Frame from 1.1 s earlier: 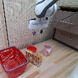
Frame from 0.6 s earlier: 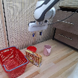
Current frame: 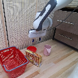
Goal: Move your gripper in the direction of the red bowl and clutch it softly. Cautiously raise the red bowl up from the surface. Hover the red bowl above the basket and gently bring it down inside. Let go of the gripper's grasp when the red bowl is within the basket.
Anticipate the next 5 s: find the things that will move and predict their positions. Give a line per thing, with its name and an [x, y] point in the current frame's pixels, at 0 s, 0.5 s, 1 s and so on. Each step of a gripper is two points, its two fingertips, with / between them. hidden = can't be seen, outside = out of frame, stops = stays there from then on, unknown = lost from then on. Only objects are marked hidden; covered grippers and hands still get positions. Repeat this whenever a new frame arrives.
red bowl: [32, 50] [32, 50] [32, 50] [32, 49] [31, 48] [31, 42] [30, 38] [23, 39] [17, 39] [15, 47] [14, 59]
gripper: [40, 40]/[34, 41] [38, 45]/[33, 46] [38, 49]/[33, 50] [36, 49]/[34, 50] [35, 48]/[35, 48] [35, 43]/[35, 43] [35, 36]/[35, 36] [32, 32]/[32, 32] [24, 35]/[24, 35] [16, 46]/[16, 46] [16, 51]/[14, 51]

